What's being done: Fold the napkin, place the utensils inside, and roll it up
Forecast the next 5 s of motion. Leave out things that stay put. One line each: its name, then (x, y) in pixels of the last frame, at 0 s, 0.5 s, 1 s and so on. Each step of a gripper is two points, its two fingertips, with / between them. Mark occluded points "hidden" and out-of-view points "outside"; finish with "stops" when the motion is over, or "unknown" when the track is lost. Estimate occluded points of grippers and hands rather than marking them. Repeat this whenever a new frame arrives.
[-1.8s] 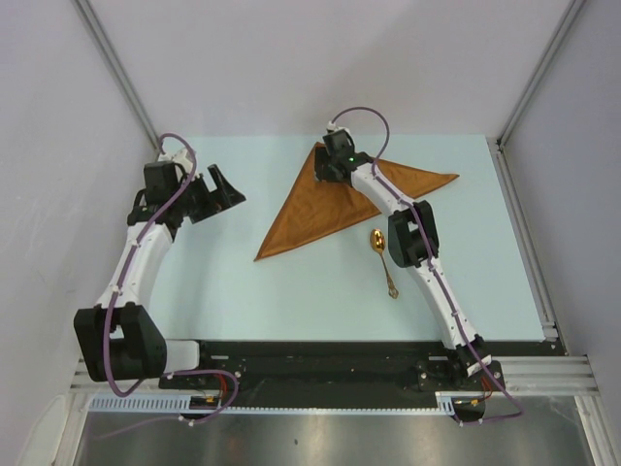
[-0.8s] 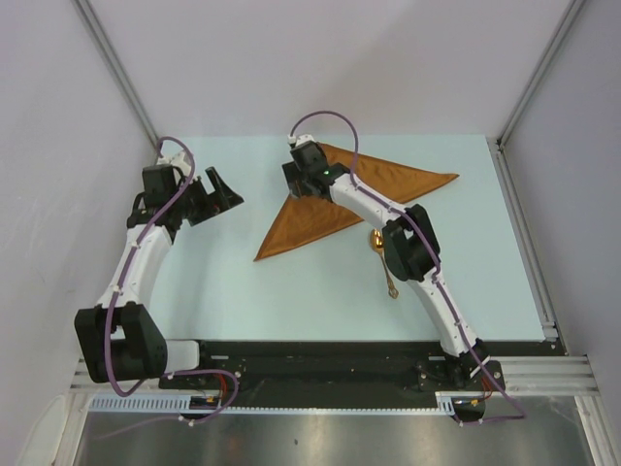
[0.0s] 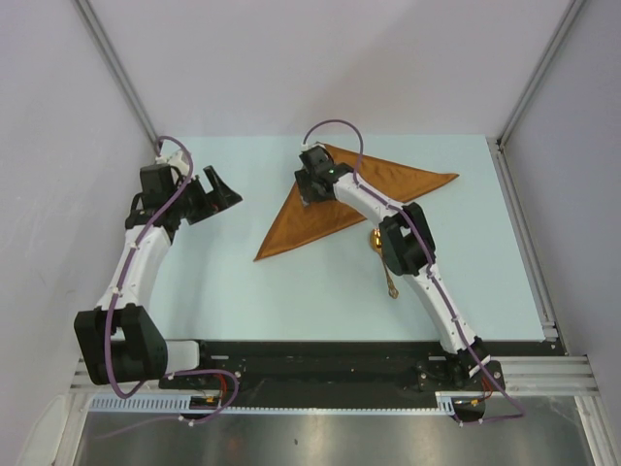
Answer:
gold spoon: (383, 261) (383, 261) (383, 261) (383, 261) (383, 261) (382, 261) (376, 259) (344, 208) (346, 207) (352, 210) (354, 208)
robot's right gripper: (310, 201)/(331, 196) (308, 193)/(329, 190) (304, 186)/(324, 185) (337, 176)/(359, 172) (381, 256)/(393, 254) (378, 262)/(386, 260) (376, 257)/(376, 257) (345, 209)/(345, 209) (348, 198)/(348, 198) (356, 210)/(356, 210) (360, 208)/(360, 208)

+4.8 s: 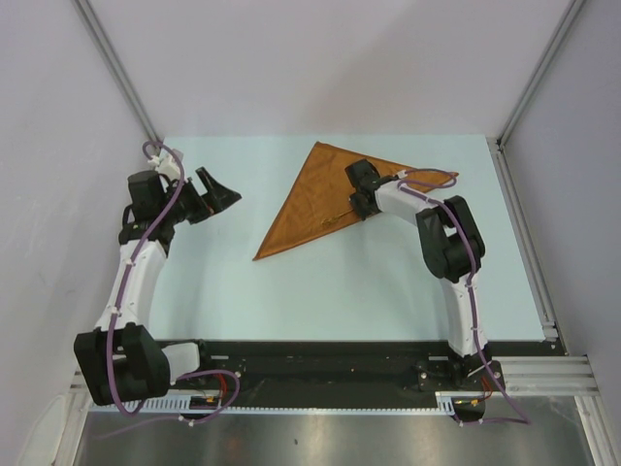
orange cloth napkin: (341, 194) (341, 194) (341, 194) (341, 194) (341, 194) (341, 194) (341, 194) (340, 194) (336, 196) (329, 197) (327, 198)
robot's left gripper: (218, 206)/(238, 195) (219, 206)/(239, 196) (219, 206)/(239, 196) (216, 207)/(237, 196) (213, 203)/(237, 194) (208, 192)/(234, 183) (208, 194)/(234, 185) (208, 195)/(235, 186) stops
robot's right gripper: (358, 209)/(358, 209) (359, 206)/(359, 206) (351, 194)/(355, 203) (363, 189)/(370, 201) (442, 180)/(448, 193) (451, 178)/(456, 191) (454, 173)/(457, 181) (455, 177)/(456, 178) (436, 168)/(436, 168) (352, 160)/(352, 160) (325, 180)/(325, 180)

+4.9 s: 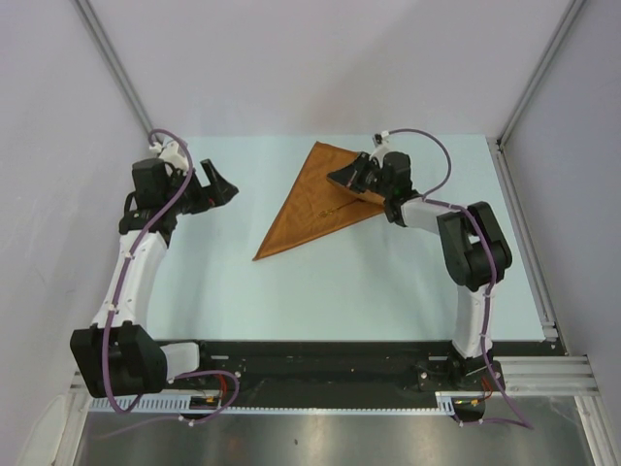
orange cloth napkin: (327, 198) (325, 198) (324, 198) (324, 198) (324, 198) (324, 198) (324, 198) (327, 195) (331, 192) (335, 191) (338, 189)
robot's right gripper: (329, 176)/(329, 176) (317, 192)/(317, 192) (309, 204)/(309, 204) (305, 215)/(313, 217) (269, 252)/(280, 240) (269, 264)/(277, 247) (263, 255)/(266, 247) (263, 253)/(263, 253) (309, 198)/(309, 198) (349, 200)/(349, 200) (367, 192)/(367, 192)

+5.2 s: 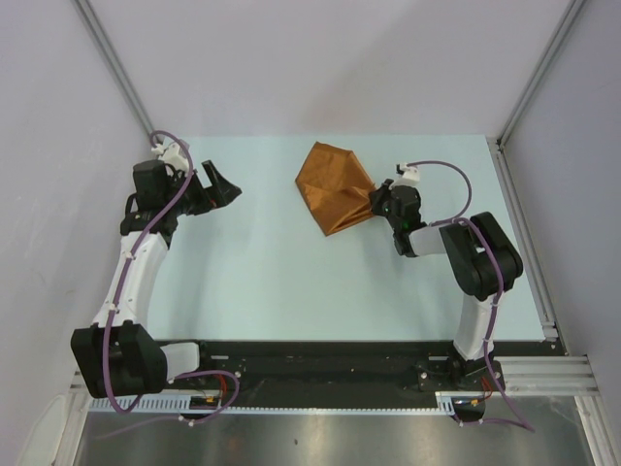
orange cloth napkin: (339, 188) (339, 188) (339, 188) (339, 188) (339, 188) (339, 188) (340, 191) (346, 206) (351, 235) (354, 244) (355, 246)
robot's left gripper: (214, 198)/(239, 190) (214, 198)/(239, 190) (214, 198)/(239, 190) (214, 198)/(239, 190) (214, 198)/(239, 190) (215, 197)/(240, 190) (224, 200)/(249, 193) (261, 225)/(284, 220) (285, 264)/(306, 258) (304, 278)/(320, 275) (317, 284)/(327, 281)
robot's right gripper: (371, 193)/(371, 193) (374, 195)/(376, 196) (376, 180)/(399, 185) (379, 197)/(395, 203) (372, 196)/(383, 199) (372, 201)/(376, 202) (373, 204)/(373, 204) (376, 230)/(376, 230) (376, 268)/(376, 268) (385, 276)/(385, 276) (385, 280)/(385, 280)

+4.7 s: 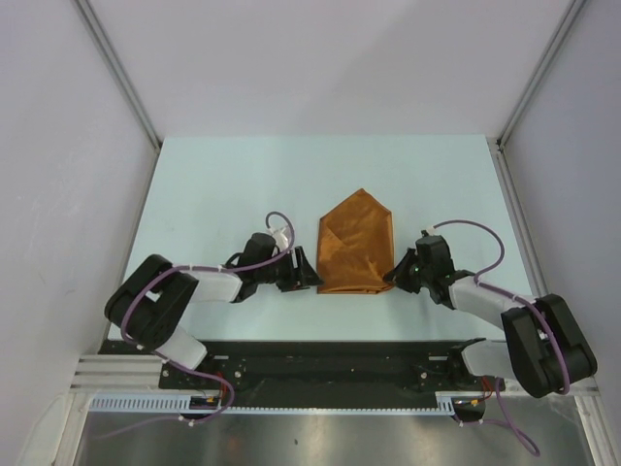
robot's left gripper: (310, 285)/(323, 282) (322, 284)/(326, 283) (328, 288)/(328, 288) (326, 286)/(326, 286) (325, 285)/(325, 285) (323, 286)/(323, 286) (322, 285)/(322, 285) (311, 280)/(321, 273) (289, 271)/(305, 268) (297, 261)/(315, 270) (315, 266)/(330, 283)
robot's right gripper: (385, 279)/(385, 279) (384, 280)/(384, 280) (384, 272)/(398, 279) (367, 272)/(388, 269) (331, 302)/(346, 284) (331, 298)/(342, 282) (341, 291)/(345, 286) (341, 287)/(341, 287) (335, 283)/(335, 283) stops

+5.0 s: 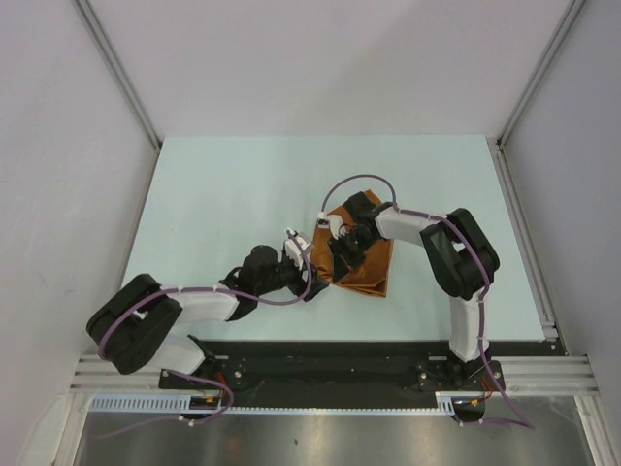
robot's left gripper: (313, 266)/(328, 282) (322, 265)/(335, 283) (321, 269)/(333, 283) (324, 272)/(326, 274) (326, 272)/(326, 272) (325, 270)/(325, 270) (325, 270)/(325, 270) (323, 268)/(327, 270) (310, 242)/(322, 249) (305, 256)/(318, 262) (310, 277)/(322, 279)
robot's right gripper: (335, 280)/(335, 280) (335, 281)/(335, 281) (335, 281)/(335, 281) (335, 280)/(335, 280) (348, 274)/(359, 268) (349, 283)/(364, 269) (357, 288)/(369, 275) (361, 285)/(361, 285) (356, 284)/(356, 284) (351, 284)/(351, 284) (351, 284)/(351, 284)

